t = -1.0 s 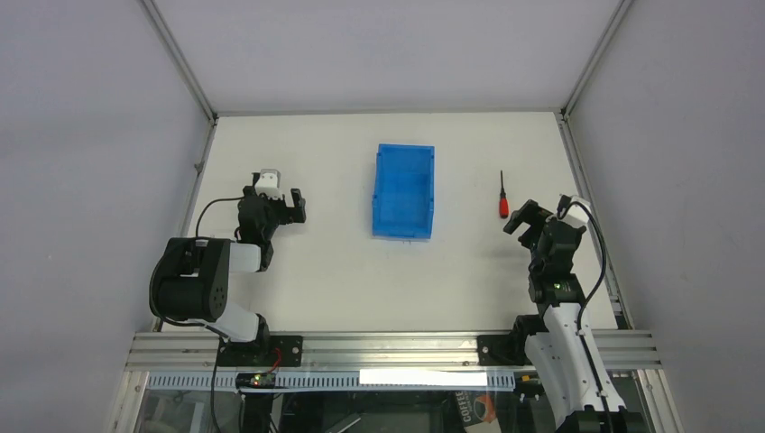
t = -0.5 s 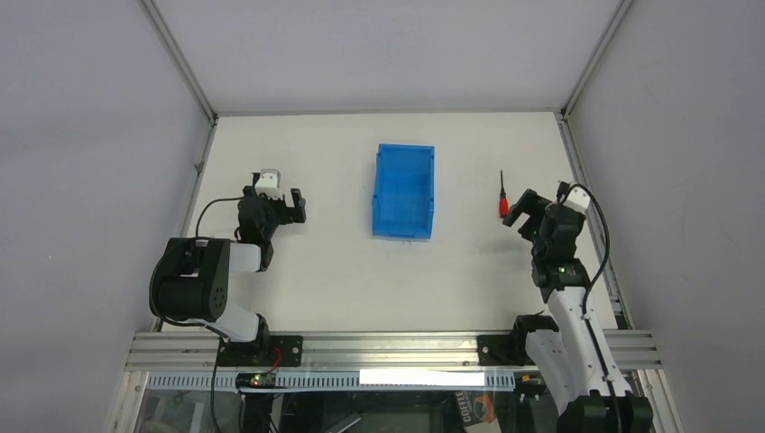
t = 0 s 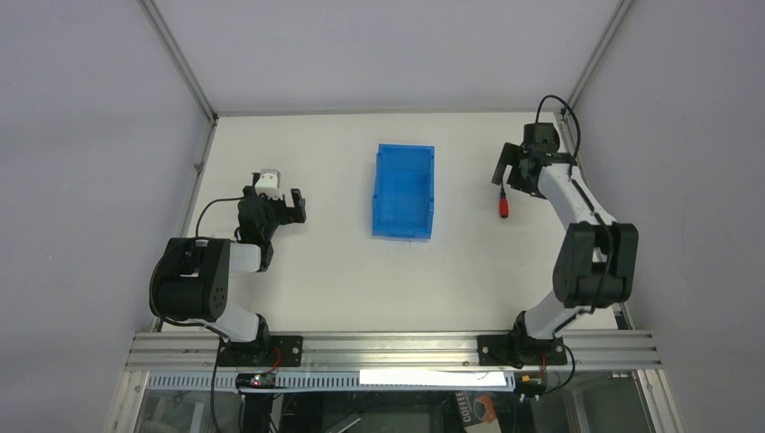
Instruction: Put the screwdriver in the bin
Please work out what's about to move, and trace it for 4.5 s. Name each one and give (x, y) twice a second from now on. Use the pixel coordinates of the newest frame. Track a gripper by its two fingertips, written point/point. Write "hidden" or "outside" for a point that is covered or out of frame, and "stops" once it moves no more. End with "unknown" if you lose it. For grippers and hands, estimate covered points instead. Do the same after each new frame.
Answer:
red-handled screwdriver: (503, 199) (503, 199) (512, 184) (506, 157) (432, 154) (407, 190) (403, 201) stops
right gripper: (495, 183)/(539, 195) (497, 205)/(509, 208) (507, 191)/(518, 193) (503, 167)/(512, 169) (427, 166)/(433, 169) (402, 200)/(411, 200) (397, 211)/(409, 210) (382, 175)/(431, 175) (473, 161)/(529, 165) (498, 171)/(555, 176)

